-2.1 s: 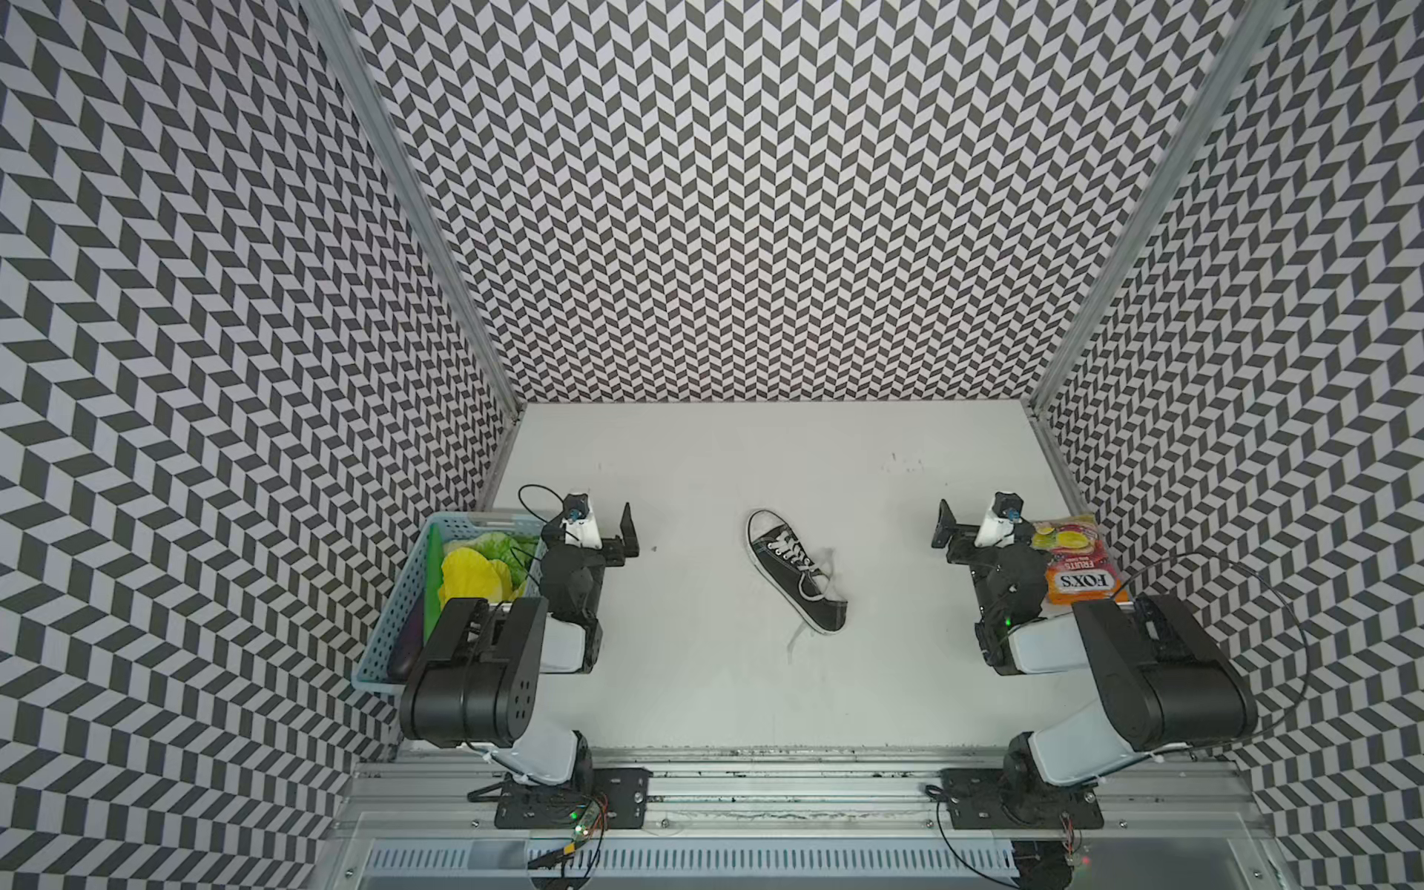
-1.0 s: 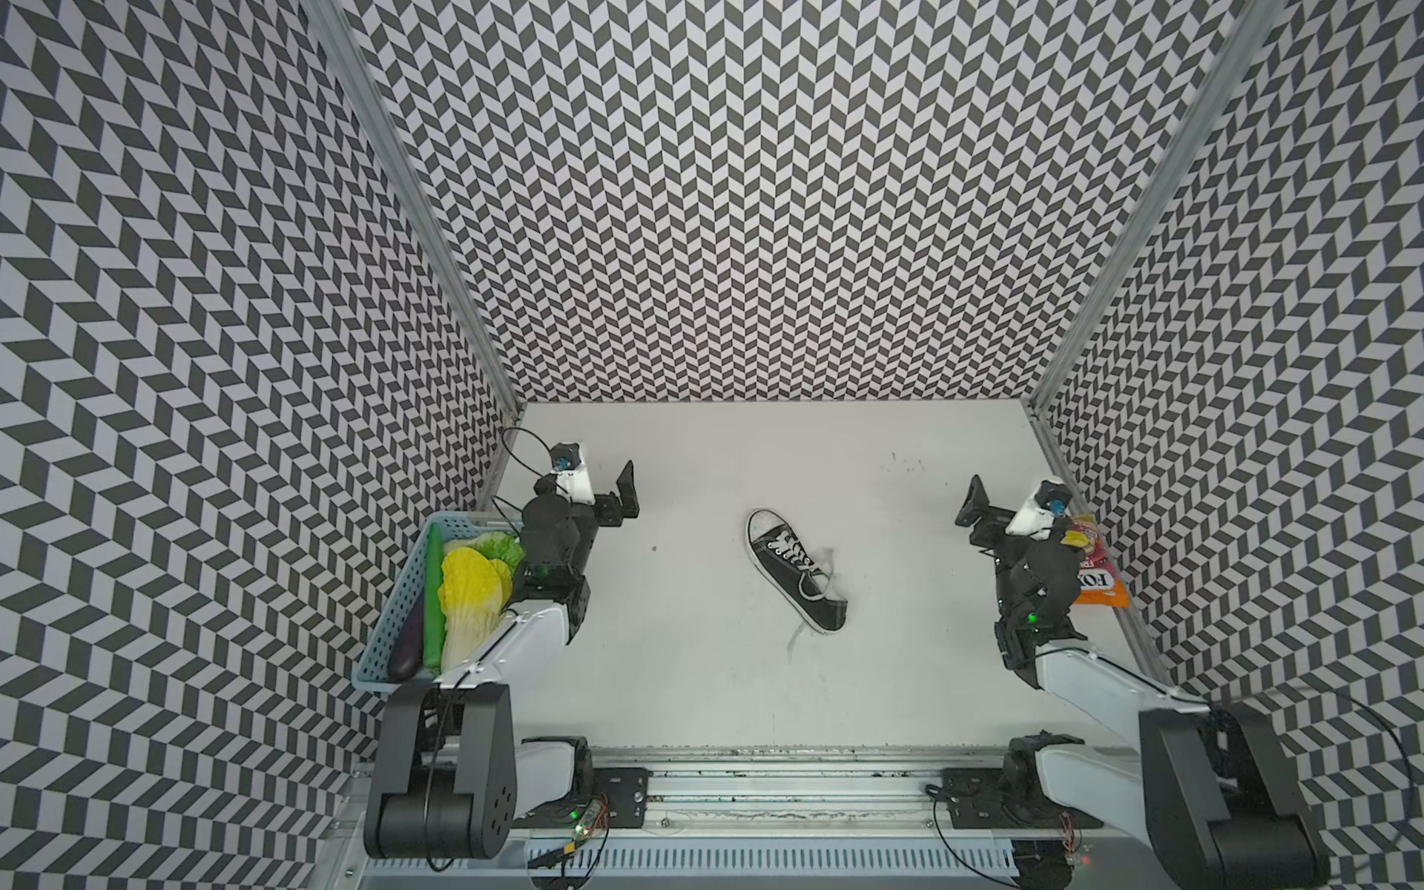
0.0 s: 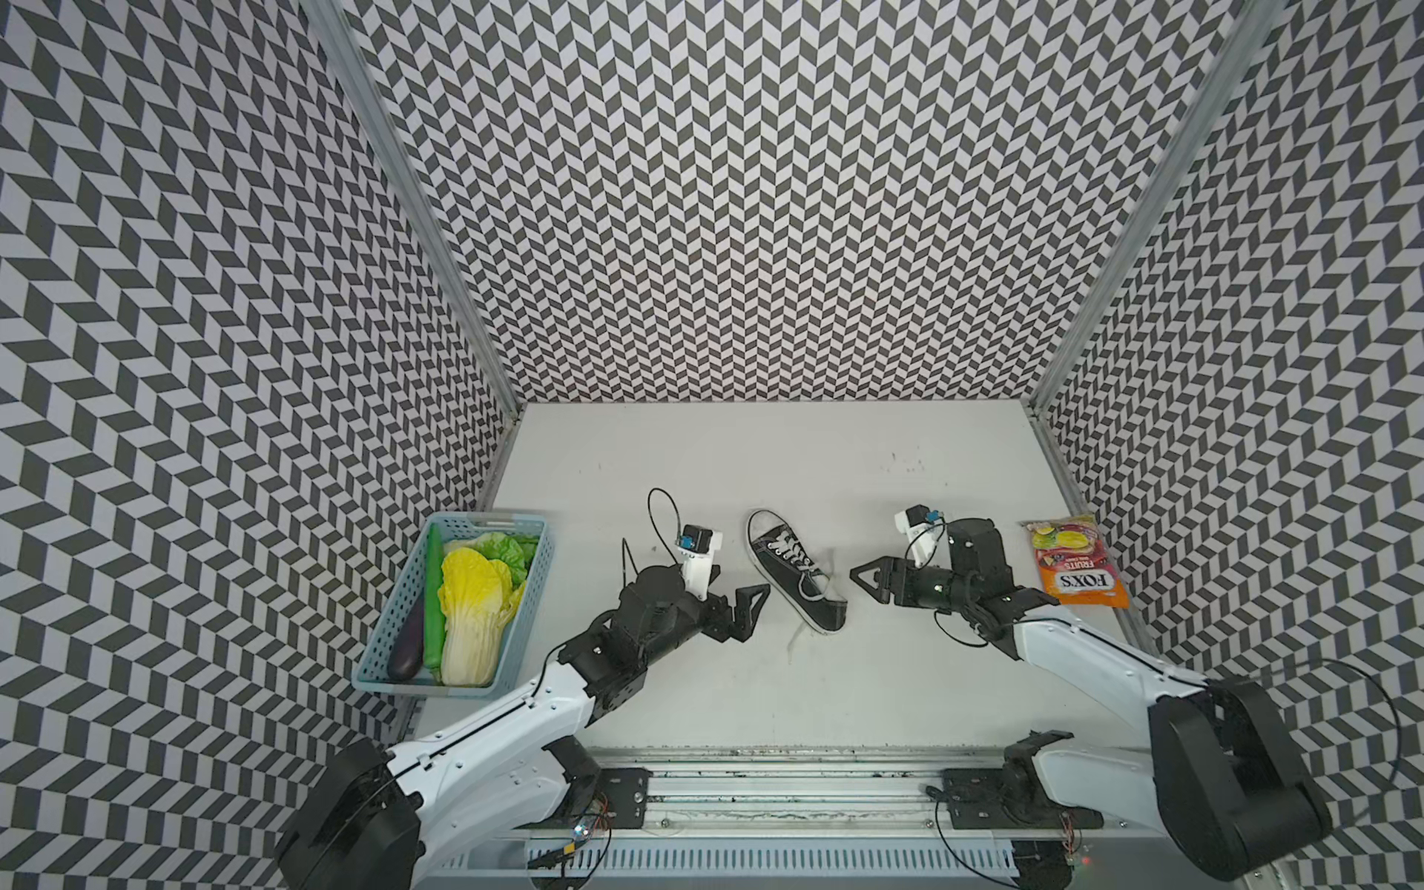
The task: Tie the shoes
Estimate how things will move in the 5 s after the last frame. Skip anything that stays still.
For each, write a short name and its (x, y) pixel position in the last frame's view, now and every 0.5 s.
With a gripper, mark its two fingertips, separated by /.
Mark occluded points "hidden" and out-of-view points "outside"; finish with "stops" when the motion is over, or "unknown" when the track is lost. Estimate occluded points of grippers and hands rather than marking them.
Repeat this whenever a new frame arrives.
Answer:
left gripper: (723, 567)/(770, 585) (745, 582)/(784, 603) (749, 585)/(787, 610) (751, 584)/(787, 609) (767, 579)/(795, 604) (783, 574)/(802, 598) (807, 573)/(820, 599) (824, 573)/(831, 589) (821, 572)/(825, 579) stops
right gripper: (850, 572)/(870, 590) (822, 585)/(834, 595) (793, 581)/(801, 587) (809, 566)/(813, 571) (813, 572)/(816, 577) (817, 578)/(820, 583) (823, 571)/(825, 576) (823, 565)/(825, 571) (828, 576)/(838, 573) (839, 594)/(863, 574) (818, 591)/(841, 576)

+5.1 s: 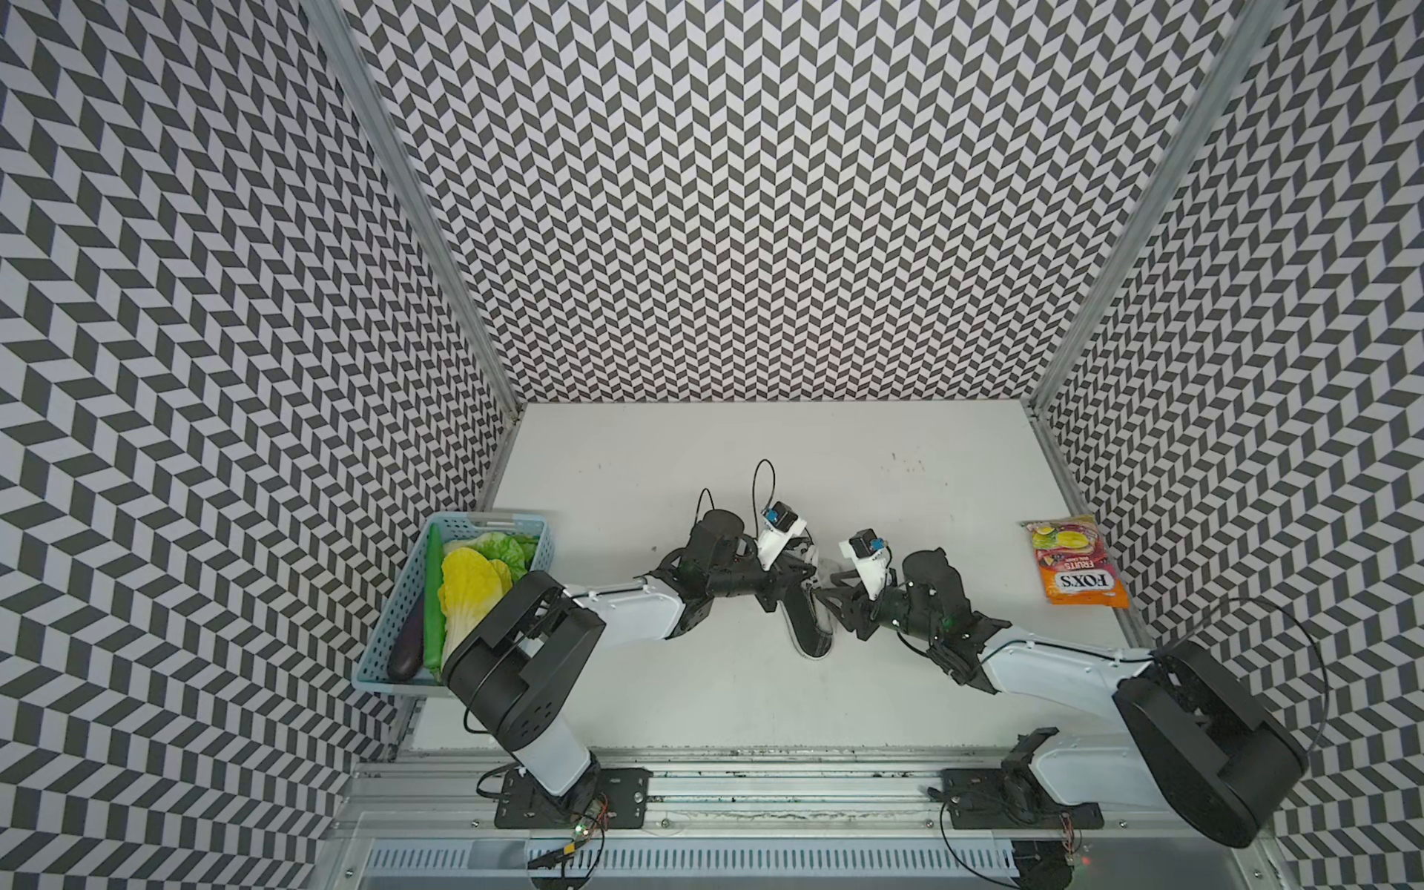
right gripper: (812, 590)/(834, 576) (816, 569)/(823, 564) (822, 510)/(827, 506) (812, 498)/(817, 493) (817, 498)/(822, 493) (839, 532)/(843, 525) (852, 572)/(857, 564) (838, 591)/(841, 580) (832, 597)/(834, 585) (845, 577)/(848, 571) (851, 531)/(855, 527)

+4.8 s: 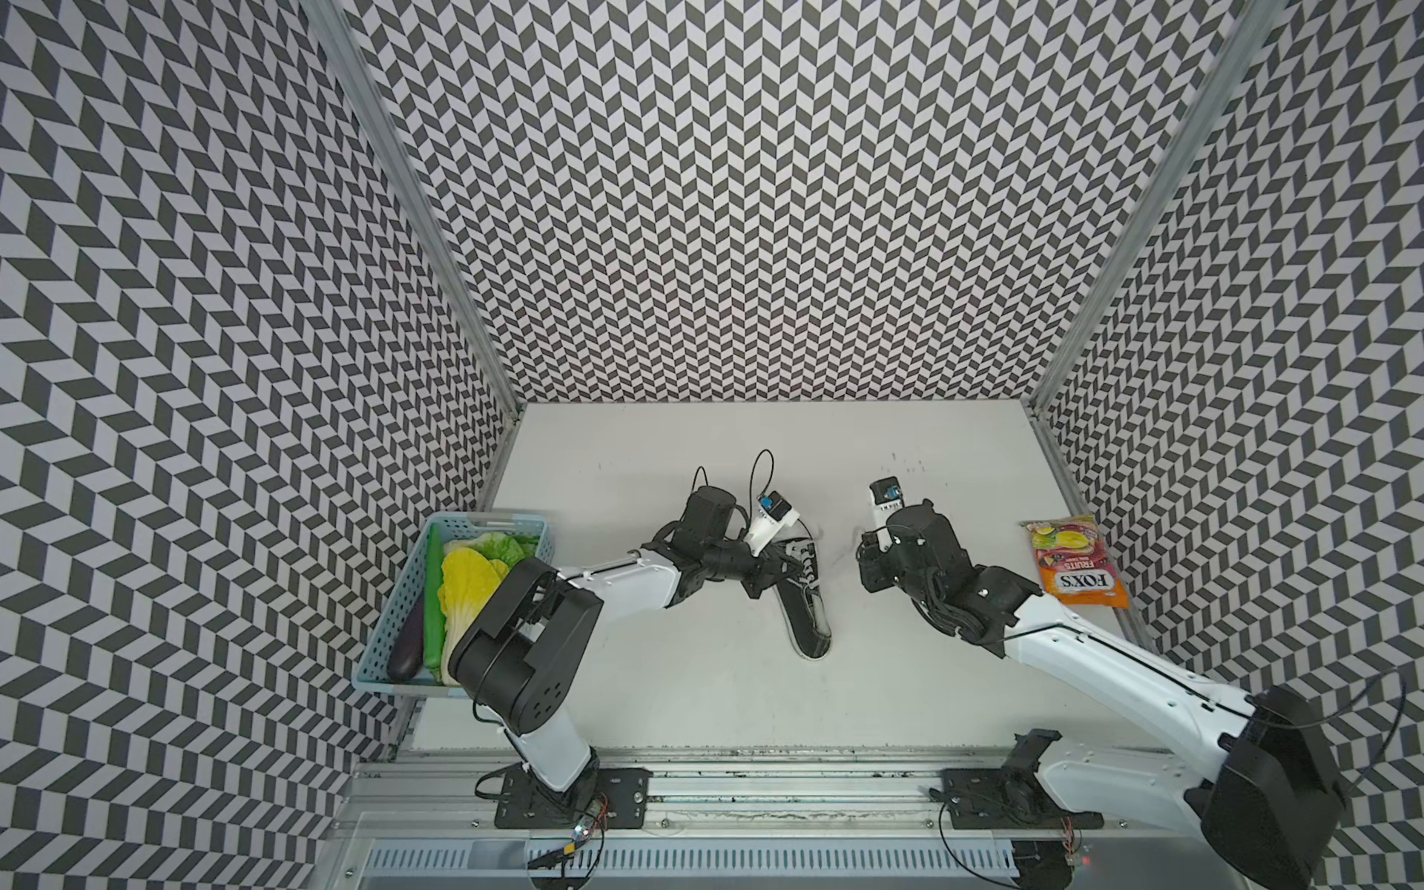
left gripper: (805, 565)/(808, 570) (818, 548)/(823, 560) (829, 540)/(835, 559) (833, 542)/(836, 556) (829, 549)/(831, 555) (835, 542)/(837, 548) (840, 536)/(841, 540) (827, 544)/(827, 548) (812, 554)/(812, 558) stops
right gripper: (859, 541)/(863, 536) (845, 516)/(849, 511) (843, 501)/(847, 497) (847, 498)/(851, 494) (849, 498)/(854, 494) (846, 498)/(850, 494) (845, 498)/(849, 494) (819, 506)/(823, 501) (797, 514)/(803, 509) (829, 527)/(841, 512) (827, 590)/(849, 529)

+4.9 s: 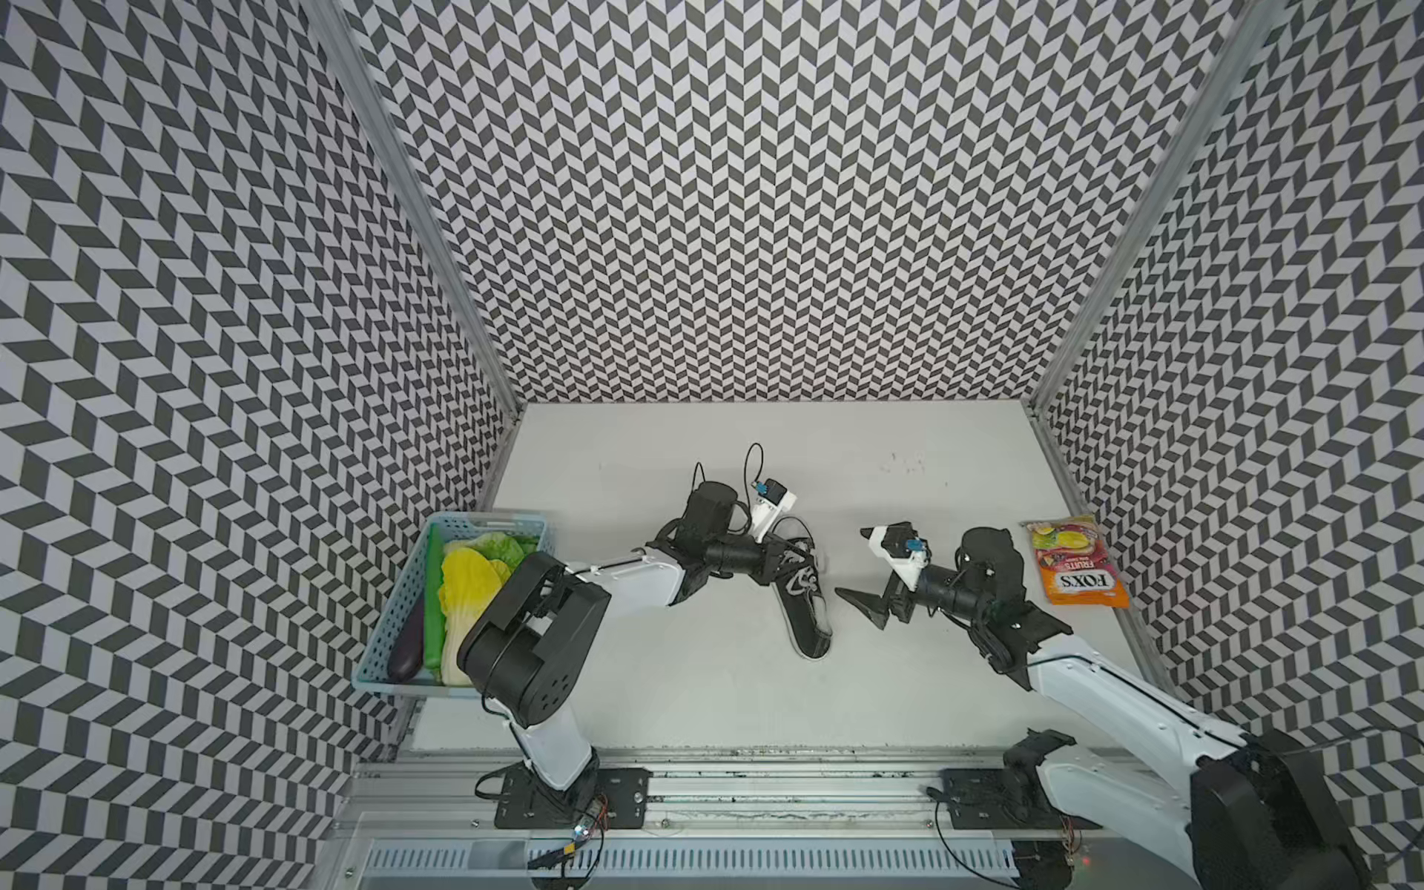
left gripper: (812, 556)/(812, 561) (814, 556)/(814, 561) (814, 556)/(814, 561) (814, 556)/(814, 561) (814, 556)/(814, 561) (812, 554)/(812, 561) (796, 548)/(797, 557) (765, 543)/(774, 563) (797, 560)/(807, 582) (812, 565)/(823, 585) (816, 571)/(821, 581)
right gripper: (834, 590)/(861, 532) (801, 591)/(810, 525) (790, 595)/(799, 545) (790, 589)/(797, 545) (790, 584)/(796, 548) (790, 573)/(794, 554) (788, 559)/(791, 552) (796, 562)/(798, 555) (807, 568)/(809, 561) stops

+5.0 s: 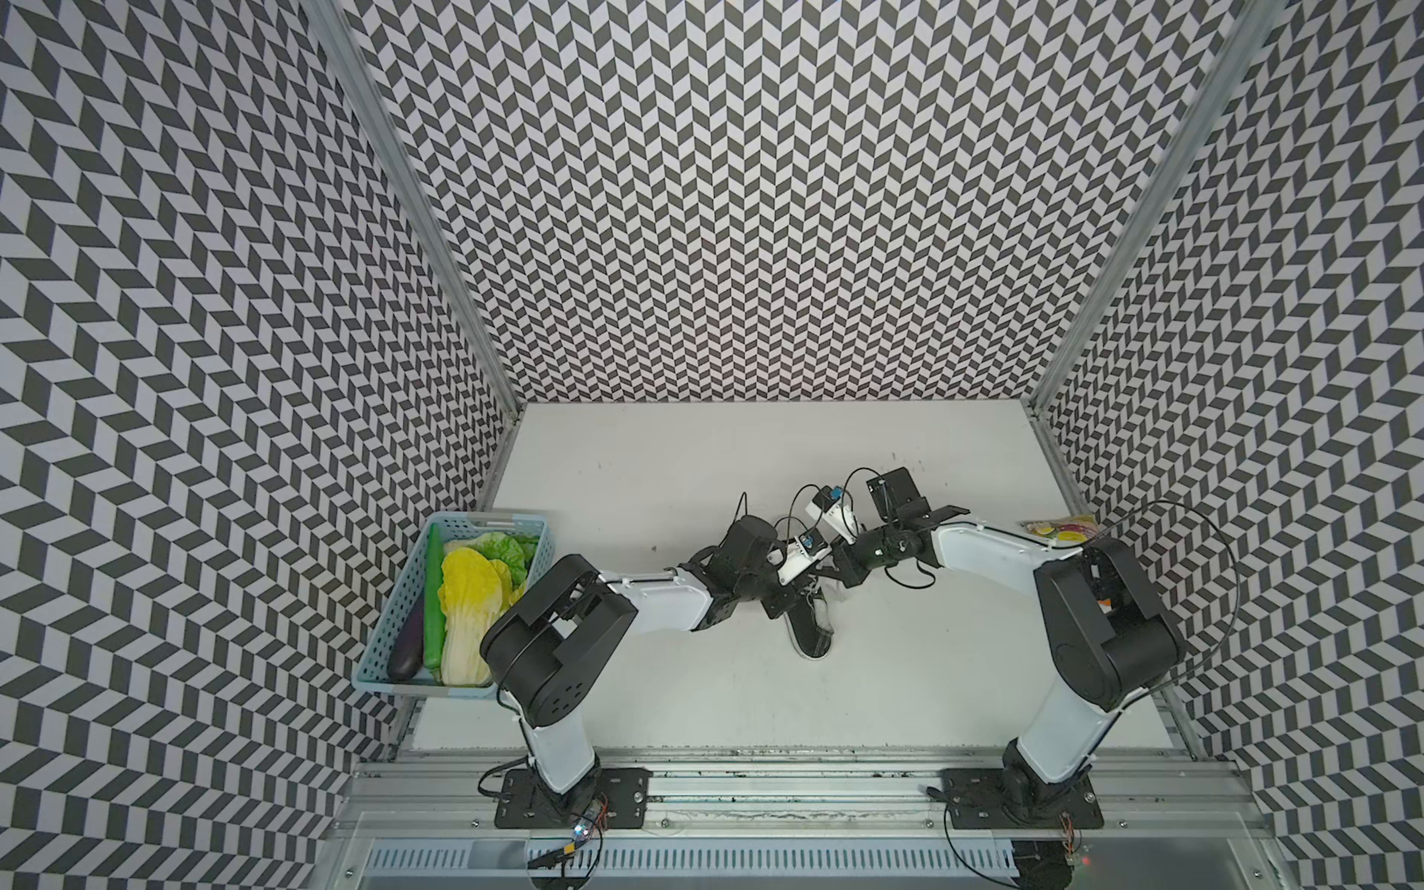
left gripper: (817, 572)/(821, 581) (814, 574)/(817, 578) (811, 567)/(813, 571) (810, 567)/(812, 572) (774, 585)/(777, 590) (734, 601)/(734, 607) (703, 607)/(703, 614) (756, 656)/(754, 667) (770, 623)/(774, 639) (781, 614)/(785, 628) (782, 603)/(785, 611)
right gripper: (814, 570)/(817, 563) (817, 574)/(819, 567) (820, 574)/(822, 569) (823, 572)/(825, 567) (846, 550)/(848, 545) (886, 558)/(888, 552) (901, 558)/(903, 552) (881, 578)/(888, 567) (875, 574)/(886, 561) (886, 585)/(896, 568) (885, 579)/(889, 567)

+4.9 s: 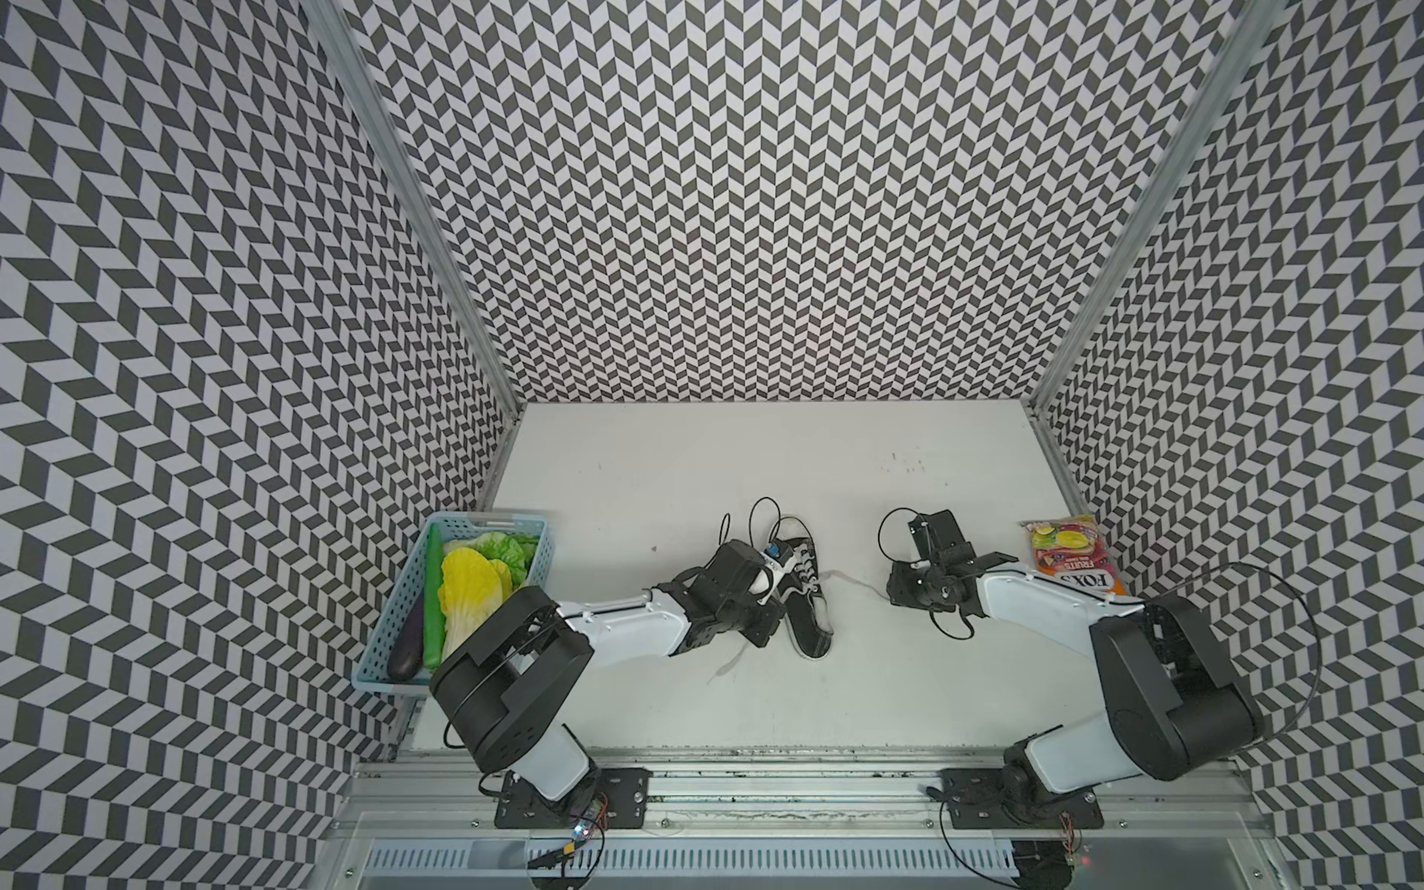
left gripper: (783, 605)/(785, 614) (777, 592)/(781, 596) (772, 596)/(777, 600) (779, 592)/(783, 596) (788, 587)/(793, 592) (792, 584)/(798, 590) (787, 570)/(801, 585) (783, 558)/(802, 582) (785, 565)/(800, 584) (782, 577)/(788, 588) (773, 587)/(776, 594)
right gripper: (890, 592)/(894, 578) (863, 527)/(868, 521) (776, 548)/(778, 544) (794, 545)/(797, 541) (793, 569)/(795, 564) (793, 578)/(796, 574) (797, 576)/(799, 572) (799, 576)/(801, 572) (799, 578)/(801, 574) (800, 578)/(802, 572) (807, 570)/(813, 559)

